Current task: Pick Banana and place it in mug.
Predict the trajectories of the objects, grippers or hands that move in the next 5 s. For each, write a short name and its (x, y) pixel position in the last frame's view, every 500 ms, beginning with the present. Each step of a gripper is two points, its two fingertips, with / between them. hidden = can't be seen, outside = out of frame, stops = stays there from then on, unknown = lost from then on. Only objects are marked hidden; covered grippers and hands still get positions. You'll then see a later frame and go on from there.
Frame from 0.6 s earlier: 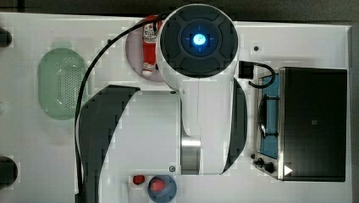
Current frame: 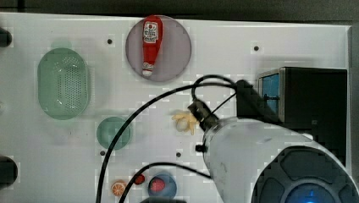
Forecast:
yellow peeled banana: (185, 122) hidden hidden hidden hidden hidden hidden (165, 117) (123, 132) (120, 132) hidden
gripper: (229, 150)/(202, 116) (206, 123)/(185, 101) (196, 140)/(178, 124) (195, 133)/(177, 120) (194, 128)/(186, 122) (187, 129)/(178, 124) (196, 117)/(183, 109) (150, 129)/(138, 121) (105, 141)/(95, 134) (106, 140)/(98, 132) (123, 144)/(106, 125)

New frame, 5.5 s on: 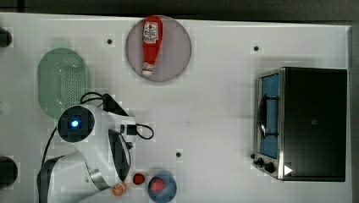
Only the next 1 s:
gripper: (129, 143)/(111, 122) (151, 131)/(129, 102) (219, 143)/(198, 106)

